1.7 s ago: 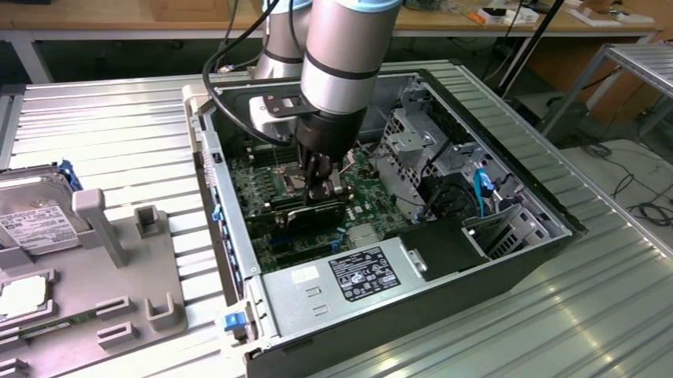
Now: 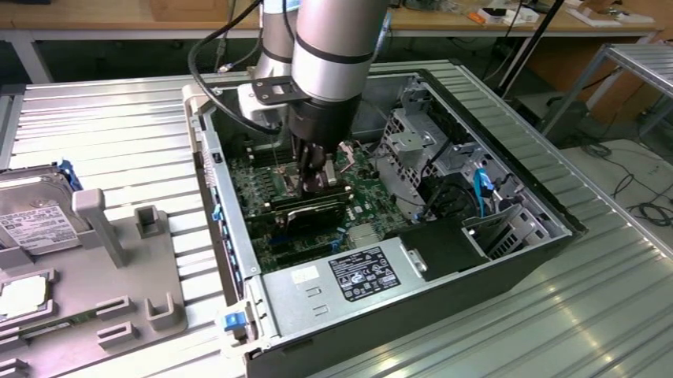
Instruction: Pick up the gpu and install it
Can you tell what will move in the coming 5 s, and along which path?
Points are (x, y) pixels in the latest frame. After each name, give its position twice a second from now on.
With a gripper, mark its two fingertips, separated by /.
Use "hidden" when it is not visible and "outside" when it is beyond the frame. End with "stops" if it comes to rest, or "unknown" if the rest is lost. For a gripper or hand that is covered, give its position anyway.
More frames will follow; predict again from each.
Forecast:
gripper: (305, 193)/(305, 193) (293, 197)/(293, 197) (284, 199)/(284, 199) (273, 201)/(273, 201) (264, 203)/(264, 203) (255, 204)/(255, 204) (251, 205)/(251, 205) (245, 206)/(245, 206) stops

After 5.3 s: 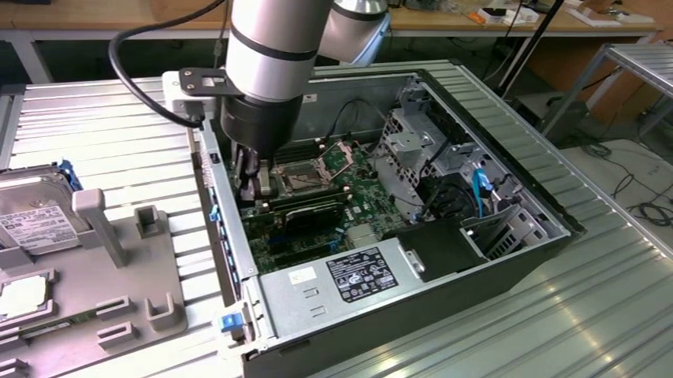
gripper: (240, 203)/(241, 204) (240, 202)/(240, 202) (240, 202)/(240, 202) (237, 203)/(237, 203) (236, 204)/(236, 204) (239, 206)/(239, 207) (240, 205)/(240, 206) (245, 203)/(245, 204) (254, 202)/(254, 202) (269, 202)/(269, 202) (289, 203)/(289, 203)

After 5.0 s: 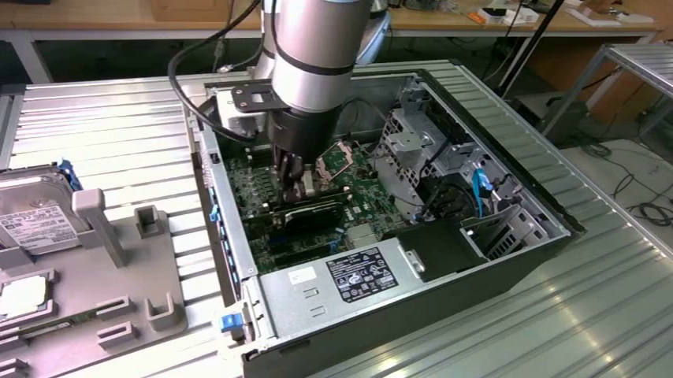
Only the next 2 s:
gripper: (289, 203)/(289, 203) (306, 203)/(306, 203) (307, 208)/(307, 208) (307, 208)/(307, 208) (309, 201)/(309, 201)

